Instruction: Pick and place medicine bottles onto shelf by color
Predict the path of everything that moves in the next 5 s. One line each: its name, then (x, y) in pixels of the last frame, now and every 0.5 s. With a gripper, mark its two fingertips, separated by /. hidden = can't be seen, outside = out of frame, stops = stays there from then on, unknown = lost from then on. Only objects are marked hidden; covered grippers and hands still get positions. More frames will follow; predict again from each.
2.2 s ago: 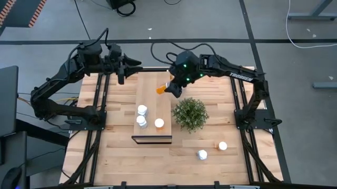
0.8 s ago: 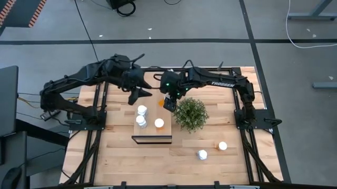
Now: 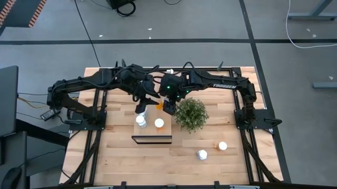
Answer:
orange pill bottle with white cap: (161, 105) (163, 101) (164, 97) (166, 92) (167, 91) (166, 92) (160, 102) (161, 106) stops
robot's left gripper: (160, 98)/(159, 104) (164, 95)/(163, 99) (161, 95)/(160, 98) (161, 95)/(161, 97) (162, 95)/(161, 97) (148, 81)/(148, 84) (142, 77)/(142, 80) (141, 77)/(141, 80) (141, 77)/(142, 80) (140, 80)/(140, 84) (135, 85)/(136, 93)
robot's right gripper: (164, 107)/(166, 100) (165, 104)/(167, 97) (167, 99)/(169, 92) (164, 93)/(167, 86) (163, 92)/(165, 85) (164, 93)/(167, 85) (158, 105)/(159, 97) (159, 109)/(161, 101) (159, 108)/(161, 100) (158, 108)/(160, 99) (160, 94)/(163, 83)

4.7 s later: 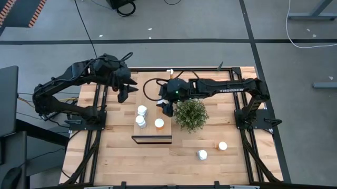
white medicine bottle: hidden hidden (183, 87) (183, 87) (183, 87) (183, 86) (183, 86) (179, 84) (174, 81) (168, 81) (163, 85)
robot's right gripper: (157, 105)/(159, 95) (163, 83)/(168, 74) (179, 82)/(183, 74) (181, 87)/(185, 79) (181, 86)/(186, 80) (181, 85)/(186, 79) (183, 86)/(187, 83) (181, 83)/(185, 79) (179, 78)/(183, 73) (166, 84)/(169, 79) (162, 87)/(166, 82)

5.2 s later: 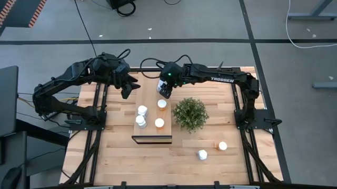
white medicine bottle: (161, 86) (159, 86) (158, 86) (157, 86) (157, 85) (156, 83) (152, 80) hidden hidden (144, 74) (144, 74)
robot's left gripper: (138, 81)/(140, 86) (138, 81)/(141, 86) (148, 72)/(152, 78) (156, 77)/(163, 86) (155, 79)/(163, 88) (153, 81)/(159, 87) (148, 79)/(152, 83) (140, 73)/(144, 77) (140, 73)/(145, 78) (138, 70)/(143, 76) (140, 89)/(142, 96)
robot's right gripper: (161, 87)/(165, 81) (157, 87)/(162, 79) (172, 75)/(178, 67) (185, 64)/(192, 56) (187, 65)/(194, 57) (187, 65)/(194, 57) (187, 66)/(194, 57) (189, 68)/(196, 59) stops

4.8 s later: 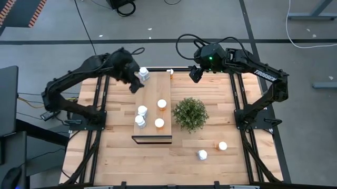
white medicine bottle: (143, 111) (143, 111) (144, 112) (144, 112) (143, 107) (142, 95) (142, 85) (143, 86) stops
robot's left gripper: (139, 79)/(144, 85) (136, 102)/(139, 110) (141, 106)/(147, 116) (141, 104)/(147, 114) (141, 102)/(145, 111) (142, 91)/(145, 96) (140, 81)/(144, 86) (142, 80)/(147, 85) (141, 79)/(146, 86) (140, 75)/(145, 82) (143, 74)/(146, 82)
robot's right gripper: (189, 68)/(196, 59) (188, 70)/(194, 62) (189, 72)/(195, 63) (191, 74)/(197, 65) (191, 73)/(197, 65) (190, 73)/(197, 65) (190, 73)/(197, 65) (190, 73)/(197, 65) (196, 86)/(202, 79) (204, 111)/(212, 105) (204, 146)/(212, 140)

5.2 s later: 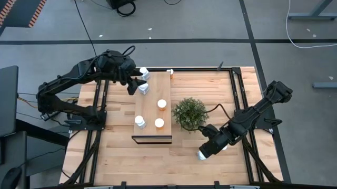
white medicine bottle: (202, 155) (202, 155) hidden hidden hidden hidden (163, 110) (156, 108) (149, 107) (146, 107) (143, 107)
robot's left gripper: (143, 74)/(146, 82) (146, 76)/(148, 84) (147, 80)/(149, 89) (146, 80)/(149, 88) (145, 81)/(148, 89) (145, 81)/(148, 89) (140, 79)/(143, 87) (133, 71)/(137, 79) (130, 76)/(134, 82) (130, 83)/(135, 88) (130, 83)/(135, 88)
robot's right gripper: (204, 151)/(212, 145) (203, 158)/(205, 148) (202, 162)/(203, 151) (203, 159)/(204, 149) (201, 159)/(201, 152) (184, 140)/(186, 132) (161, 108)/(163, 100) (144, 101)/(145, 94) (147, 106)/(148, 98) (149, 109)/(149, 101) (145, 109)/(146, 100)

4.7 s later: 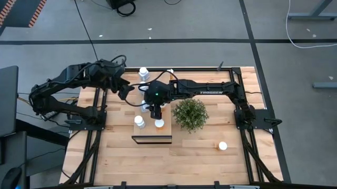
robot's right gripper: (147, 108)/(147, 101) (146, 109)/(146, 100) (157, 78)/(161, 70) (176, 50)/(180, 44) (177, 70)/(178, 63) (173, 75)/(174, 67) (171, 75)/(172, 66) stops

